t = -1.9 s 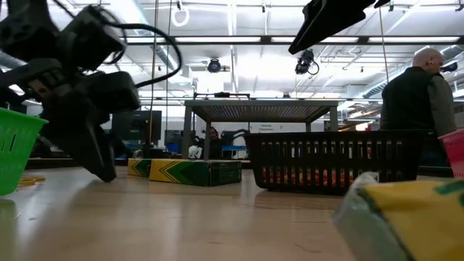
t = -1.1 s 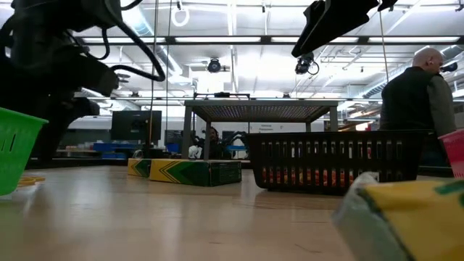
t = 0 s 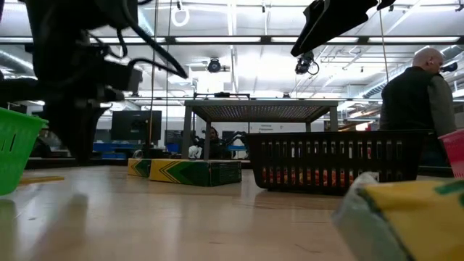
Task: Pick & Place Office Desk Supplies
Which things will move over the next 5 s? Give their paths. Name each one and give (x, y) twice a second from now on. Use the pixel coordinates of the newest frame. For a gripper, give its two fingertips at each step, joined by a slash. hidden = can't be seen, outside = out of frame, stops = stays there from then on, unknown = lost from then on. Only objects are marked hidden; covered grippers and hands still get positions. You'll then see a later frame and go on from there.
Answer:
yellow cable: (36, 180) (36, 180) (37, 180) (53, 175) (109, 145) (196, 90) (261, 82) (311, 99) (317, 136) (324, 141) (323, 165)
robot's left gripper: (85, 159)/(84, 159) (68, 168)/(60, 171) (63, 182)/(45, 189) (80, 181)/(80, 181) (164, 125)/(163, 125) (240, 28)/(240, 28) (272, 10)/(272, 10) (323, 63)/(323, 63) (320, 103)/(320, 102) (323, 98)/(320, 89) (313, 127)/(314, 119)

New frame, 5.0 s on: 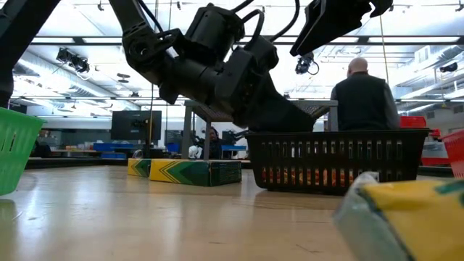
green plastic basket: (14, 150) (14, 150) (14, 150) (14, 150) (14, 150) (17, 149) (32, 152) (65, 154) (111, 150) (149, 141) (137, 141)
Crayola crayon box: (196, 173) (196, 173) (196, 173) (196, 173) (196, 173) (196, 173) (196, 173) (196, 173) (201, 173) (211, 173) (211, 173)
robot's left gripper: (312, 129)/(313, 122) (313, 85)/(314, 78) (248, 84)/(247, 83) (81, 71)/(81, 71) outside outside (55, 179)/(55, 179) (125, 167)/(125, 167) (150, 154)/(149, 154) (213, 79)/(213, 79) (167, 109)/(167, 109)

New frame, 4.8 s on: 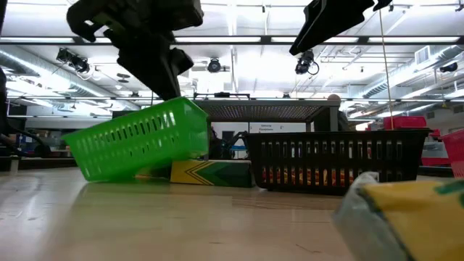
green plastic basket: (138, 141) (136, 141) (96, 150) (62, 154) stops
robot's left gripper: (177, 104)/(177, 104) (170, 112)/(170, 112) (46, 108)/(46, 108) (156, 86)/(156, 86) outside (228, 74)/(228, 74) (225, 81)/(225, 81) (183, 89)/(183, 89) (175, 130)/(175, 126) (159, 152)/(162, 143) (151, 161)/(155, 154)
robot's right gripper: (299, 49)/(291, 52) (298, 48)/(290, 51) (298, 48)/(290, 51) (294, 44)/(286, 47) (292, 41)/(285, 45) (279, 67)/(266, 74) (246, 80)/(231, 86) (247, 65)/(227, 75) (253, 73)/(233, 82) (265, 83)/(244, 92) (270, 80)/(245, 89)

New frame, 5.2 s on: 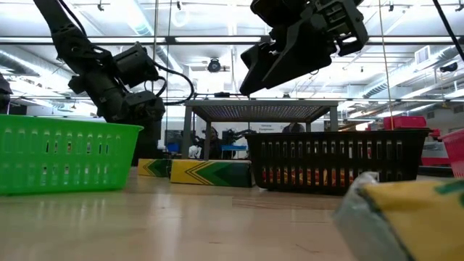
green plastic basket: (62, 154) (62, 154) (62, 154) (62, 154) (62, 154) (62, 154) (62, 154) (62, 154) (62, 154) (65, 154) (79, 154)
Crayola crayon box: (164, 168) (172, 168) (181, 157) (190, 132) (174, 114) (144, 100) (128, 92) (111, 84) (96, 101) (85, 106) (83, 137)
robot's left gripper: (153, 167)/(158, 160) (164, 163)/(165, 163) (176, 140)/(176, 140) (184, 106)/(184, 106) (174, 86)/(174, 86) (144, 74)/(144, 74) (131, 46)/(131, 46) (117, 56)/(117, 56) (105, 69)/(105, 69) (95, 65)/(95, 65) (87, 103)/(87, 103)

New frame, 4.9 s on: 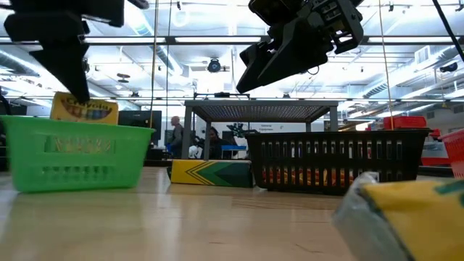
yellow cable: (323, 173) (323, 173) (323, 173) (323, 173) (323, 173) (323, 173) (324, 173) (326, 173) (327, 173) (341, 174) (344, 175)
Crayola crayon box: (211, 173) (211, 173) (211, 173) (211, 173) (211, 173) (211, 173) (214, 174) (216, 174) (219, 174) (223, 172) (220, 140)
black plastic basket: (336, 162) (336, 162) (336, 162) (336, 162) (336, 162) (336, 162) (337, 162) (339, 162) (341, 162) (356, 162) (360, 162)
robot's left gripper: (86, 100)/(86, 100) (92, 102)/(92, 102) (97, 102)/(97, 103) (103, 97)/(103, 101) (159, 63)/(164, 65) (214, 91)/(222, 81) (202, 132)/(213, 119) (185, 154)/(198, 142) (189, 177)/(201, 164) (203, 166)/(203, 165) (210, 119)/(210, 119)
robot's right gripper: (261, 80)/(240, 88) (259, 78)/(238, 86) (258, 77)/(237, 85) (258, 77)/(237, 85) (272, 86)/(249, 95) (320, 123)/(293, 125) (368, 135)/(331, 135) (372, 134)/(333, 133) (371, 134)/(332, 133) stops

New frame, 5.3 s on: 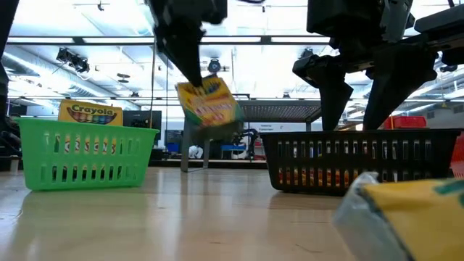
green plastic basket: (85, 154) (85, 154) (85, 154) (85, 154) (77, 142) (75, 140) (73, 151) stops
Crayola crayon box: (89, 142) (89, 142) (89, 142) (89, 142) (89, 135) (90, 133) (86, 137) stops
Crayola crayon box: (210, 109) (150, 86) (125, 102) (100, 118) (91, 129) (92, 132) (89, 134) stops
robot's left gripper: (197, 85)/(197, 85) (143, 60)/(143, 60) (110, 58)/(110, 58) (95, 85)/(95, 85) (89, 100)/(89, 100) (92, 98)/(92, 99) (92, 95)/(90, 103) (98, 80)/(95, 89) (150, 42)/(151, 46) (216, 4)/outside outside
robot's right gripper: (367, 132)/(328, 131) (366, 132)/(328, 131) (361, 130)/(323, 129) (362, 130)/(324, 129) (362, 130)/(324, 129) (362, 130)/(324, 129) (362, 130)/(324, 129) (362, 130)/(324, 129) (357, 128)/(319, 126) outside/(429, 105) outside

